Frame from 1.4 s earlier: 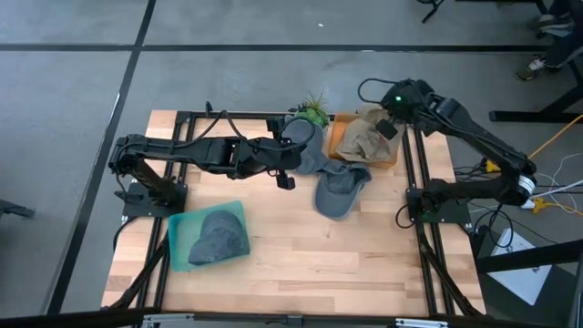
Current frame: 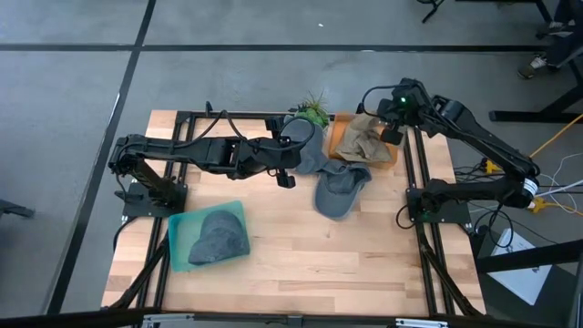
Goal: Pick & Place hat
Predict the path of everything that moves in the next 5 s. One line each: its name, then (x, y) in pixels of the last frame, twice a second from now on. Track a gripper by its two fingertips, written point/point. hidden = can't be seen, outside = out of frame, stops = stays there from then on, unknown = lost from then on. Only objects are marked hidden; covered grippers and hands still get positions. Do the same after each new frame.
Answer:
robot's left gripper: (304, 143)/(304, 143) (304, 143)/(304, 143) (304, 142)/(304, 142) (304, 141)/(304, 141) (304, 141)/(304, 141) (304, 141)/(304, 141) (303, 140)/(303, 140) (293, 166)/(293, 166) (287, 194)/(287, 194) (274, 194)/(274, 194) (268, 191)/(268, 191)
robot's right gripper: (386, 109)/(387, 107) (387, 114)/(388, 112) (393, 105)/(393, 104) (382, 124)/(383, 122) (363, 144)/(364, 142) (360, 157)/(361, 155) (360, 161)/(365, 152) (360, 159)/(367, 146) (331, 149)/(338, 135) (314, 142)/(321, 128) (312, 133)/(320, 120)

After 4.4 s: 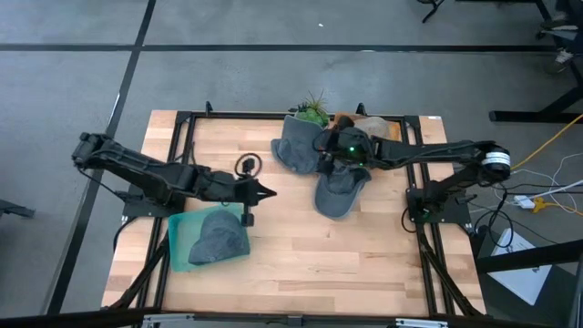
blue-gray cap: (300, 147) (300, 147) (300, 149) (299, 147) (293, 133) (291, 131) (288, 131) (287, 131) (286, 131) (284, 133) (281, 135)
robot's left gripper: (277, 194)/(277, 195) (268, 191)/(268, 191) (268, 191)/(268, 192) (268, 191)/(268, 192) (259, 172)/(261, 178) (262, 160)/(268, 167) (263, 146)/(272, 152) (264, 142)/(273, 147) (269, 139)/(273, 142) (272, 150)/(272, 151) (266, 150)/(266, 151)
robot's right gripper: (313, 146)/(320, 132) (312, 133)/(320, 120) (310, 137)/(313, 130) (306, 146)/(307, 145) (314, 133)/(314, 132) (320, 132)/(320, 132) (319, 135)/(319, 134) (319, 134)/(319, 133) (319, 136)/(319, 135) (319, 133)/(319, 132) (320, 129)/(322, 125)

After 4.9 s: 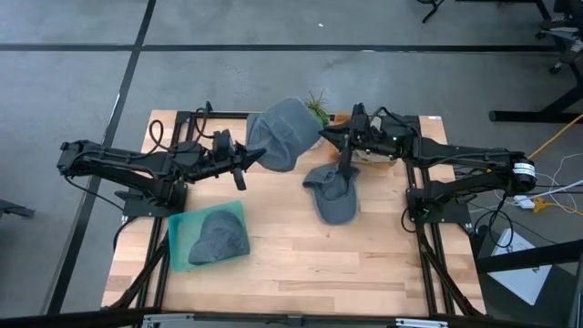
blue-gray cap: (283, 134) (274, 138) (265, 143) (257, 145) (250, 139) (249, 152) (244, 178) (238, 195) (241, 183) (246, 188) (254, 190)
robot's left gripper: (265, 149)/(266, 150) (264, 148)/(265, 149) (254, 138)/(254, 139) (257, 129)/(257, 129) (254, 122)/(255, 122) (255, 133)/(256, 133) (257, 166)/(258, 167) (246, 181)/(246, 182) (247, 171)/(247, 171) (251, 171)/(251, 172) (253, 178)/(255, 185)
robot's right gripper: (319, 132)/(320, 129) (323, 132)/(330, 121) (318, 144)/(323, 132) (288, 165)/(292, 148) (271, 181)/(272, 165) (279, 223)/(272, 210) (285, 227)/(278, 213) (285, 216)/(282, 202) (257, 197)/(259, 181) (254, 188)/(256, 174) (258, 185)/(258, 184)

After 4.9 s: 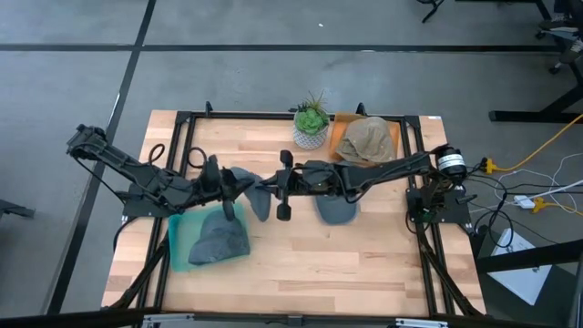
blue-gray cap: (250, 191) (273, 184) (292, 178) (295, 180) (297, 180) (297, 180) (301, 177) (296, 177) (274, 189) (255, 201) (257, 210)
blue-gray cap: (220, 239) (220, 239) (220, 239) (220, 239) (223, 237) (237, 229) (254, 219) (261, 215) stops
teal plastic bin: (209, 235) (209, 235) (209, 235) (209, 235) (211, 233) (226, 225) (243, 214) (252, 209) stops
robot's left gripper: (252, 175)/(255, 180) (243, 190)/(243, 201) (227, 216)/(227, 216) (196, 222)/(196, 222) (198, 224)/(198, 224) (220, 210)/(220, 210) (253, 196)/(253, 196) (265, 179)/(265, 179) (249, 147)/(249, 147) (251, 150)/(251, 150) (253, 152)/(253, 152)
robot's right gripper: (256, 185)/(256, 184) (280, 175)/(280, 174) (305, 171)/(305, 171) (308, 172)/(308, 171) (310, 173)/(310, 172) (310, 173)/(310, 172) (314, 173)/(314, 173) (317, 168)/(317, 168) (288, 182)/(288, 181) (268, 191)/(268, 191) (266, 196)/(265, 196)

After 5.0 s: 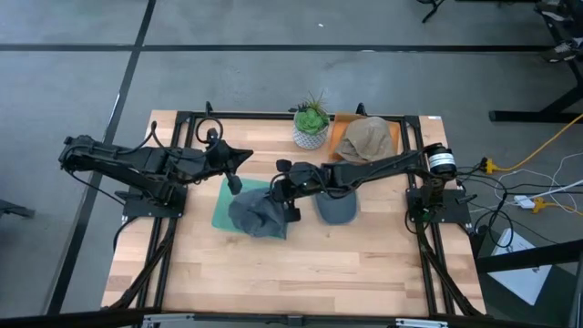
blue-gray cap: (257, 210) (259, 210) (259, 210) (259, 210) (259, 210) (259, 210) (261, 213) (264, 216) stops
robot's right gripper: (266, 196)/(265, 196) (272, 204)/(271, 200) (277, 207)/(275, 194) (272, 197)/(271, 186) (273, 190)/(273, 189) (268, 186)/(268, 186) (260, 197)/(260, 197) (266, 216)/(266, 216) (275, 207)/(275, 206) (312, 202)/(311, 194) (341, 198)/(341, 189)

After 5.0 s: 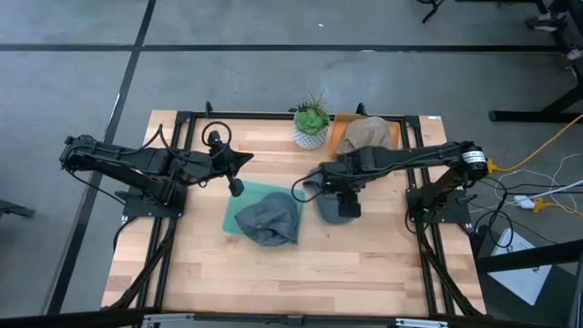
blue-gray cap: (267, 219) (267, 219) (267, 219) (267, 219) (267, 219) (267, 219) (260, 226) (252, 234) stops
blue-gray cap: (333, 192) (333, 192) (333, 192) (333, 192) (335, 192) (334, 193) (317, 182) (300, 170) (295, 171) (290, 172) (287, 170)
blue-gray cap: (270, 220) (270, 220) (270, 220) (270, 220) (270, 220) (270, 220) (261, 229) (253, 237) stops
teal plastic bin: (263, 211) (263, 211) (263, 211) (263, 211) (263, 211) (263, 211) (256, 218) (250, 224) stops
robot's left gripper: (254, 155)/(254, 155) (253, 156)/(253, 156) (252, 156)/(252, 156) (252, 157)/(252, 157) (248, 158)/(248, 159) (248, 159)/(248, 159) (248, 158)/(248, 159) (251, 160)/(252, 162) (259, 164)/(262, 178) (273, 153)/(276, 169) (274, 146)/(275, 148)
robot's right gripper: (341, 198)/(341, 189) (348, 195)/(348, 185) (347, 206)/(349, 197) (355, 207)/(361, 200) (356, 199)/(363, 194) (350, 203)/(354, 201) (340, 193)/(340, 192) (328, 162)/(328, 162) (321, 162)/(321, 161) (315, 165)/(315, 164) (315, 165)/(316, 164)

